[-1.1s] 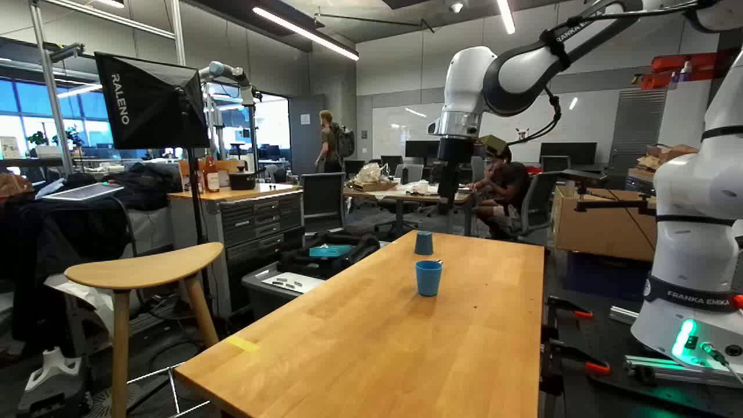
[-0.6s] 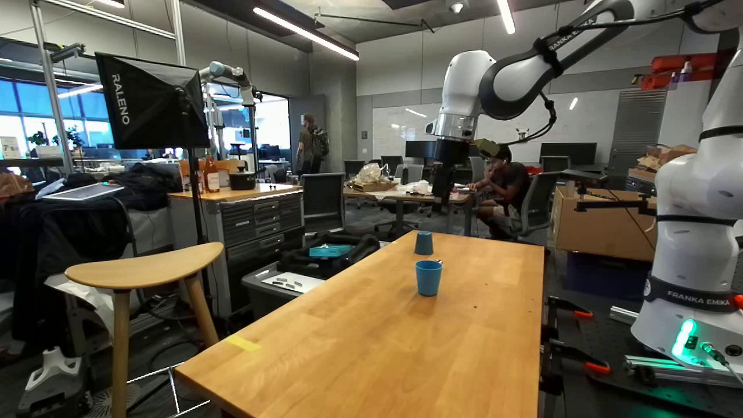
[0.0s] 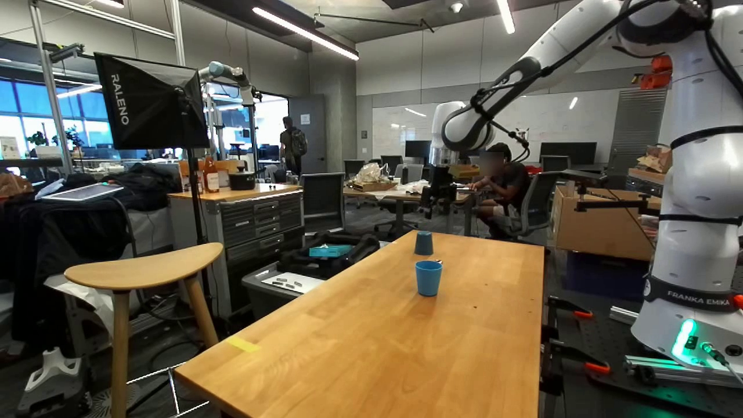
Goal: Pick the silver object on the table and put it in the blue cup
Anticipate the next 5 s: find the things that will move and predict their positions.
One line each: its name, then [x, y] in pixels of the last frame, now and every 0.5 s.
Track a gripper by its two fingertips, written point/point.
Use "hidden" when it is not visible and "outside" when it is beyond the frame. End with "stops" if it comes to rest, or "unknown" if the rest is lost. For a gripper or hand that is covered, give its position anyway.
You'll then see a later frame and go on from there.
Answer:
gripper: [445, 215]/[429, 219] [445, 248]/[427, 255] [445, 258]/[425, 265] [444, 264]/[431, 268] [439, 261]/[432, 263] [424, 242]/[417, 242] [432, 255]/[425, 256] [439, 264]/[430, 266] [433, 262]/[424, 263] [415, 237]/[415, 237] [414, 211]/[409, 211]

